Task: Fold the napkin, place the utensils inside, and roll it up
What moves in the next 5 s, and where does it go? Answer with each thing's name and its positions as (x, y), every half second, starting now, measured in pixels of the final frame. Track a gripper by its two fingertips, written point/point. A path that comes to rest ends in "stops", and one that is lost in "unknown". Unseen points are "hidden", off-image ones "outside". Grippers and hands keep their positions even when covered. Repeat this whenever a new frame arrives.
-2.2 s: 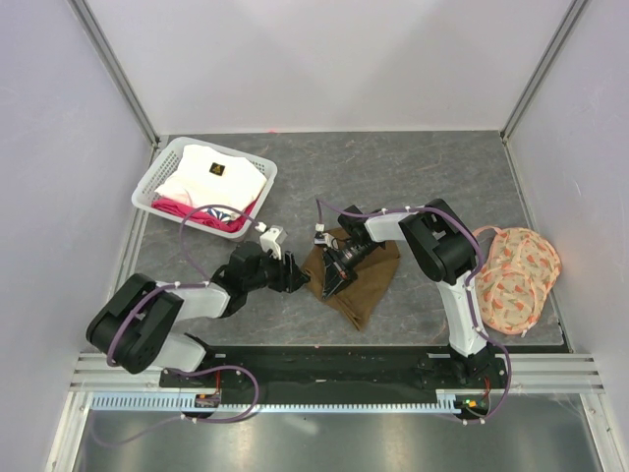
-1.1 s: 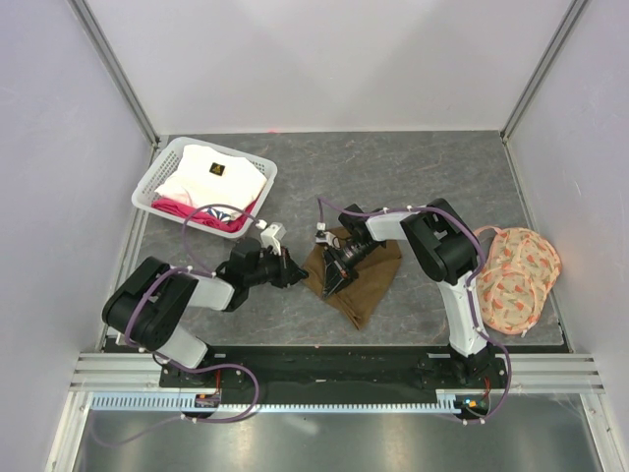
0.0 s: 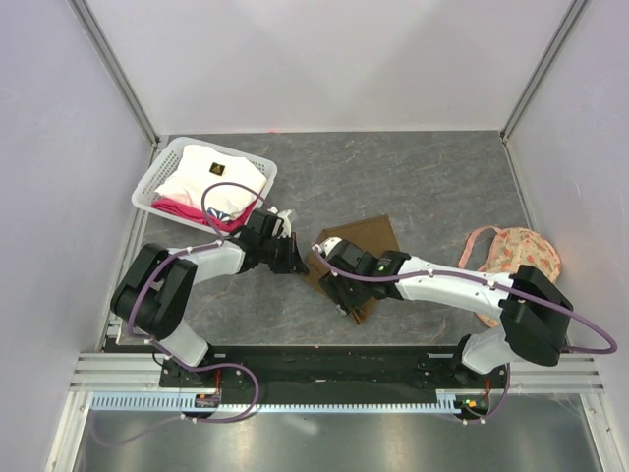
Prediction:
brown cloth napkin: (358, 265) (358, 265) (351, 274) (349, 273) (347, 272) (346, 271) (345, 267) stops
robot's left gripper: (306, 272)/(306, 272) (305, 274)/(305, 274) (299, 278)/(299, 278) stops
robot's right gripper: (338, 307)/(355, 293) (349, 316)/(355, 310) (346, 326)/(346, 326) (346, 326)/(346, 326) (336, 298)/(347, 291) (331, 328)/(341, 320) (342, 325)/(353, 318) (347, 317)/(358, 310) (314, 301)/(323, 286) stops

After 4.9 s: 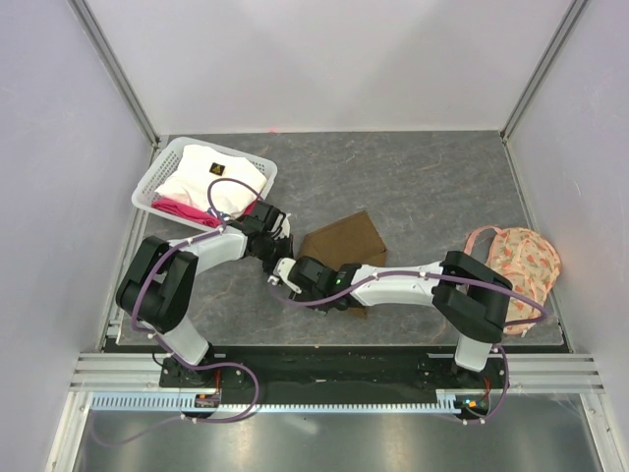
brown cloth napkin: (345, 263) (340, 262) (339, 265) (338, 267) (338, 267) (339, 266) (339, 268) (340, 278) (341, 287) (342, 296) (343, 296)
robot's left gripper: (298, 279)/(298, 279) (285, 278)/(296, 277) (279, 280)/(298, 276) (286, 274)/(296, 271) (291, 277)/(292, 277) (294, 280)/(294, 280) (294, 280)/(294, 280) (294, 280)/(294, 280) (283, 275)/(295, 273) (274, 288)/(288, 286) (284, 293)/(297, 293)
robot's right gripper: (317, 302)/(322, 290) (317, 294)/(318, 292) (316, 298)/(317, 296) (315, 299)/(316, 298) (315, 300)/(317, 297) (318, 306)/(325, 292) (317, 304)/(325, 286) (321, 303)/(326, 292) (322, 309)/(323, 307) (322, 320)/(323, 320) (325, 321)/(325, 321)

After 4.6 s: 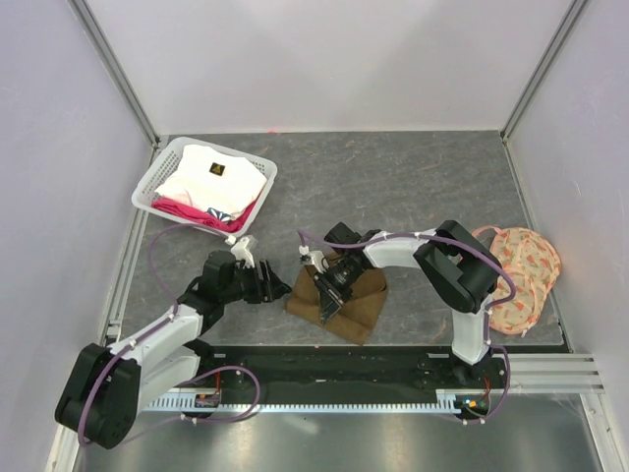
brown cloth napkin: (342, 296) (343, 296) (344, 295) (345, 294) (348, 283) stops
robot's left gripper: (276, 289)/(290, 288) (286, 294)/(299, 294) (293, 294)/(302, 294) (299, 296)/(299, 296) (303, 291)/(303, 291) stops
robot's right gripper: (323, 321)/(323, 321) (325, 320)/(325, 320) (326, 319)/(326, 319) (327, 319)/(327, 319) (329, 299)/(339, 293) (338, 307)/(357, 290) (353, 322)/(372, 306) (358, 326)/(365, 319) (359, 324)/(363, 322) (350, 300)/(367, 289) (323, 309)/(334, 289)

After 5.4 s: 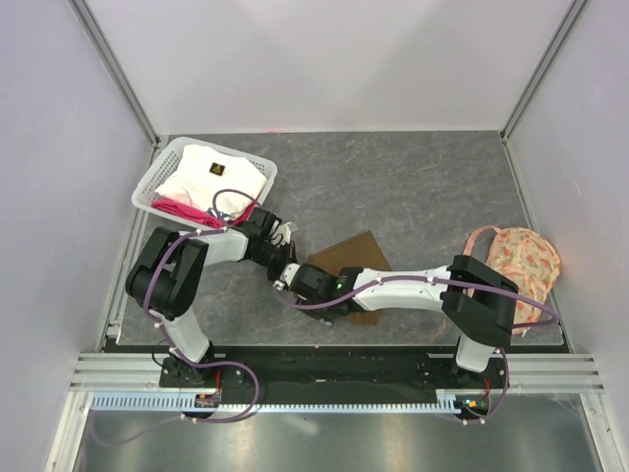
robot's left gripper: (306, 288)/(306, 288) (298, 284)/(307, 282) (280, 284)/(295, 281) (294, 278)/(306, 277) (304, 285)/(310, 284) (308, 286)/(308, 286) (309, 285)/(309, 285) stops
robot's right gripper: (325, 313)/(333, 297) (328, 306)/(330, 302) (325, 313)/(327, 310) (326, 314)/(327, 312) (326, 313)/(327, 312) (325, 313)/(328, 311) (338, 295)/(353, 281) (351, 313)/(370, 296) (359, 320)/(377, 305) (360, 327)/(367, 322) (360, 327)/(368, 324)

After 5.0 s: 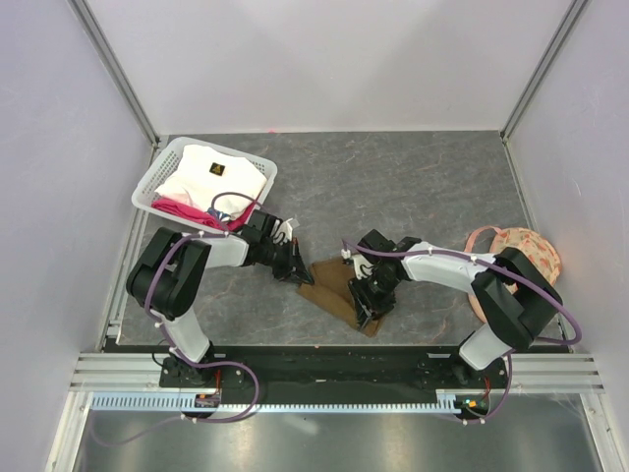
brown cloth napkin: (351, 293) (353, 290) (353, 288) (353, 284) (353, 283) (353, 282) (352, 281) (352, 280) (351, 280) (349, 285) (347, 290)
robot's left gripper: (312, 282)/(312, 282) (313, 283)/(313, 283) (313, 283)/(313, 283) (313, 283)/(313, 283) (306, 281)/(316, 278) (294, 284)/(311, 279) (304, 284)/(311, 282) (308, 285)/(308, 285) (307, 285)/(307, 285) (300, 284)/(312, 280) (285, 287)/(301, 283)
robot's right gripper: (360, 327)/(368, 324) (342, 291)/(363, 278) (328, 317)/(340, 298) (330, 316)/(340, 298) (332, 310)/(341, 297) (332, 308)/(341, 297) (332, 307)/(340, 297) (329, 311)/(342, 294) (331, 306)/(342, 284) (334, 301)/(338, 295) (328, 313)/(331, 309)

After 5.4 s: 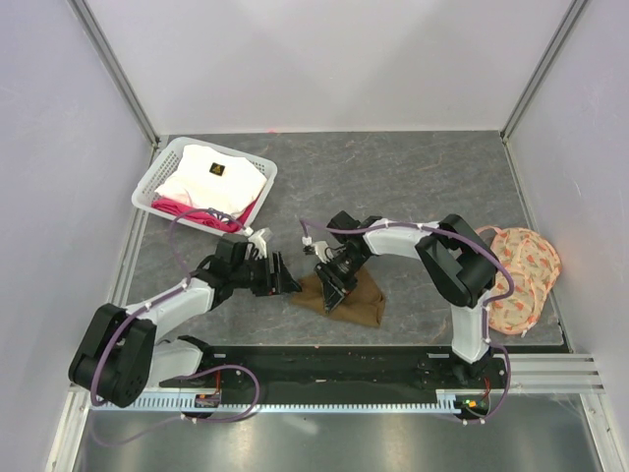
robot's left gripper: (286, 290)/(300, 288) (293, 287)/(304, 287) (300, 289)/(300, 289) (302, 288)/(302, 288) (303, 287)/(303, 287) (303, 287)/(303, 287) (303, 287)/(304, 287) (290, 274)/(303, 272) (288, 286)/(300, 284) (292, 288)/(301, 287) (297, 290)/(297, 290)
robot's right gripper: (327, 312)/(329, 310) (326, 307)/(328, 307) (326, 303)/(329, 305) (326, 289)/(336, 286) (330, 303)/(342, 286) (330, 317)/(342, 299) (337, 306)/(340, 302) (336, 310)/(338, 308) stops

